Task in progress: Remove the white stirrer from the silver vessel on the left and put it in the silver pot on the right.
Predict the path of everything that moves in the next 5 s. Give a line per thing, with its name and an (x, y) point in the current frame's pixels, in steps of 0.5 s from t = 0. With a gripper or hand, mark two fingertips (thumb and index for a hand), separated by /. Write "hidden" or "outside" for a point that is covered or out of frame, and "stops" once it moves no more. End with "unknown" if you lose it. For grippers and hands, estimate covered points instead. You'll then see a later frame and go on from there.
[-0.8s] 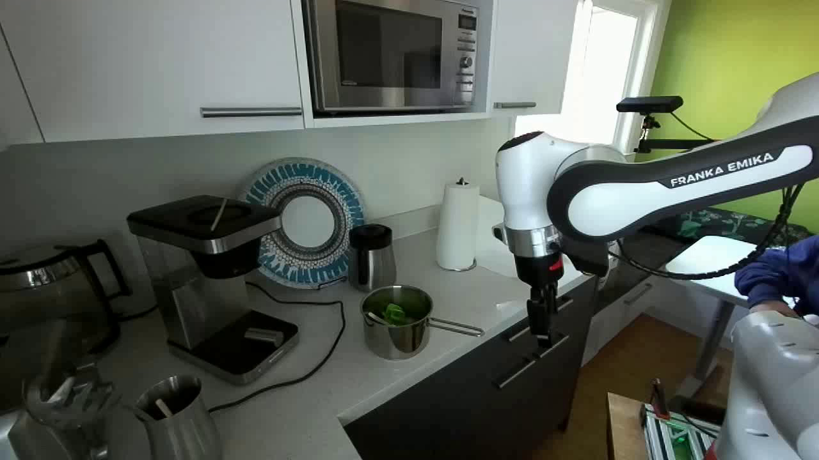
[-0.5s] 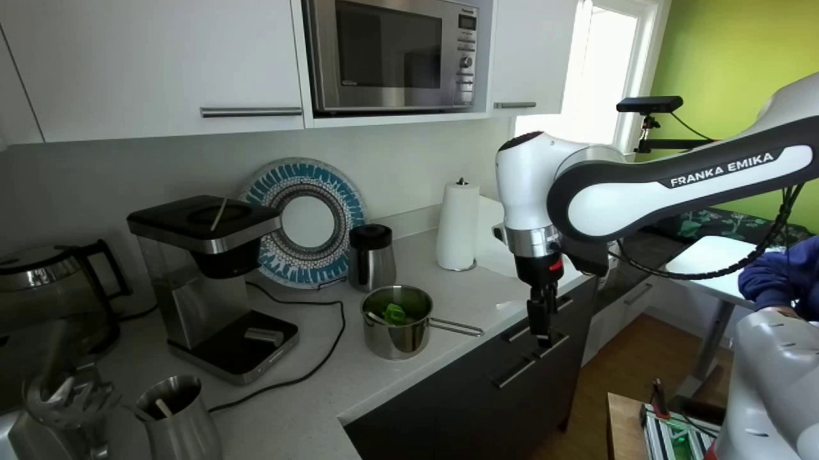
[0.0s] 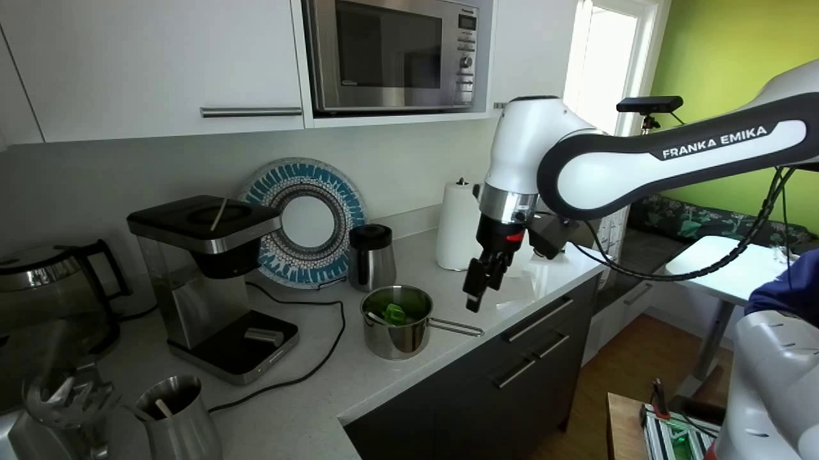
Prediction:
white stirrer: (178, 429) (178, 429) (178, 429) (178, 429) (178, 429) (178, 429) (178, 429) (178, 429) (177, 427) (170, 414) (162, 400)
gripper: (493, 288)/(474, 309) (405, 273)/(380, 288) (405, 282)/(383, 301) (358, 333)/(345, 376) (324, 328)/(318, 379) (281, 333)/(270, 388) (231, 358)/(223, 408) (185, 378)/(181, 418) (166, 385)/(162, 416) (150, 395)/(149, 401) (142, 353)/(140, 358)

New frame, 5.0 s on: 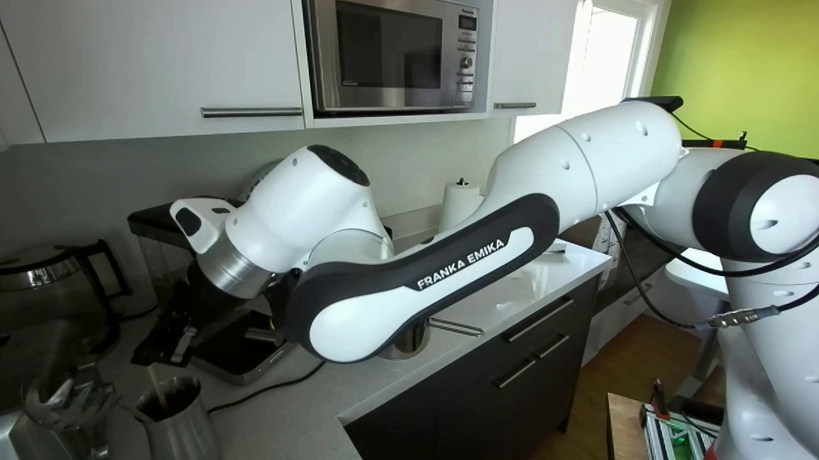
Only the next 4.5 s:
white stirrer: (162, 400) (135, 330) (221, 278) (317, 267) (385, 269) (411, 283) (406, 285) (396, 297) (387, 317) (385, 323)
human hand: outside outside (799, 264)/(795, 273) (787, 269)/(787, 282) (774, 289)/(775, 303) (774, 301)/(776, 314) outside outside (733, 312)/(736, 325) outside
gripper: (142, 353)/(140, 358) (127, 268)/(124, 272) (208, 201)/(207, 204) (316, 225)/(315, 228) (366, 232)/(366, 235) (400, 272)/(400, 275) (381, 265)/(380, 269) (357, 282)/(356, 286) (366, 295)/(366, 301) (356, 265)/(346, 293)

